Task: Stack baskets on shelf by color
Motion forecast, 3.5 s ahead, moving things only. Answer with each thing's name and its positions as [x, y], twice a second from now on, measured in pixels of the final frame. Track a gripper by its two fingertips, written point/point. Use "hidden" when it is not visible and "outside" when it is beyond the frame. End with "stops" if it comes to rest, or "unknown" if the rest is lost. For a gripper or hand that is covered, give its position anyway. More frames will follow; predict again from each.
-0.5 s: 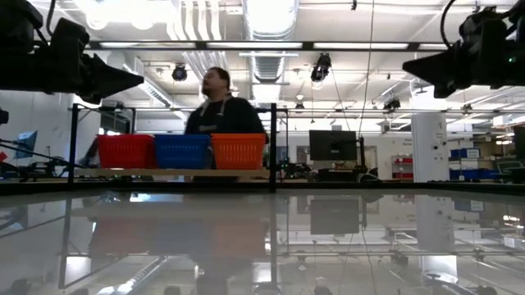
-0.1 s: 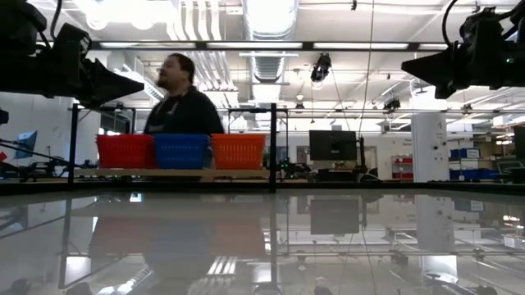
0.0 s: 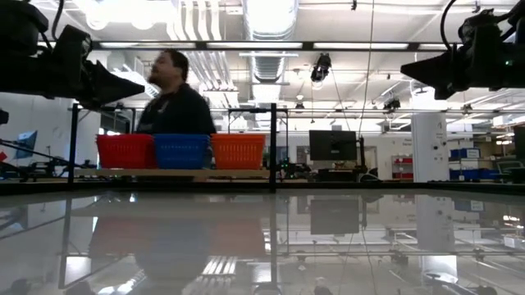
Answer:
robot's left gripper: [141, 97]/[141, 97] [144, 114]/[144, 114] [145, 123]/[145, 123] [145, 126]/[145, 126] stops
robot's right gripper: [398, 84]/[398, 84] [398, 110]/[398, 110] [398, 111]/[398, 111] [409, 118]/[409, 118] stops

